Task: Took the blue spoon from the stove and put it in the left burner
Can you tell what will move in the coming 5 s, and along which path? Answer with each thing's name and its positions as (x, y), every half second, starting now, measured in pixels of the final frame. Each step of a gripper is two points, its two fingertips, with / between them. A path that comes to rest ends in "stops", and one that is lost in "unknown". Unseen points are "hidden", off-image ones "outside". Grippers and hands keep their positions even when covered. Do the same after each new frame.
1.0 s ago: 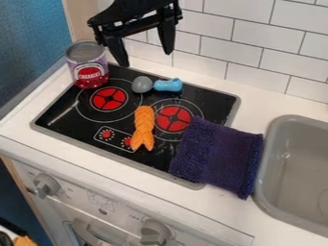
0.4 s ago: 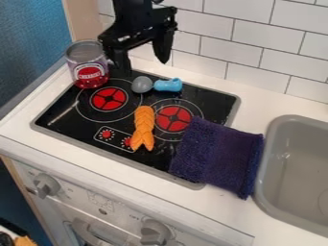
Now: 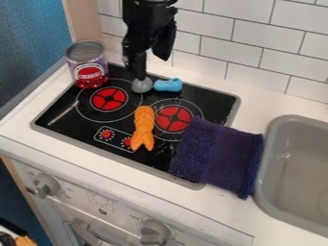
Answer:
blue-handled gray spoon: (157, 85) (157, 85) (157, 85) (159, 85) (159, 84) (161, 81) (161, 79) (178, 113) (177, 121) (166, 118) (155, 115)
orange toy shrimp: (143, 128) (143, 128) (143, 128) (143, 128) (143, 128) (143, 128) (143, 128) (143, 128) (140, 128) (132, 128) (124, 128)
black robot gripper: (141, 80)/(165, 60) (151, 84)/(168, 64) (156, 98)/(171, 79) (165, 102)/(176, 88) (170, 96)/(176, 86) (172, 93)/(178, 83) (175, 90)/(181, 79) (192, 126)/(198, 114) (190, 134)/(197, 122) (178, 130)/(185, 118) (166, 125)/(172, 114)

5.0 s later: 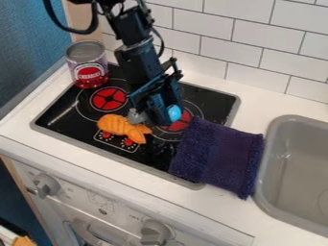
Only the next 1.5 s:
blue-handled gray spoon: (155, 115) (129, 109) (104, 94) (101, 98)
orange toy shrimp: (124, 128) (102, 128) (99, 127) (99, 127)
black robot gripper: (166, 125)/(172, 114) (141, 119)/(147, 108) (116, 104)/(122, 92) (113, 108)/(119, 97)

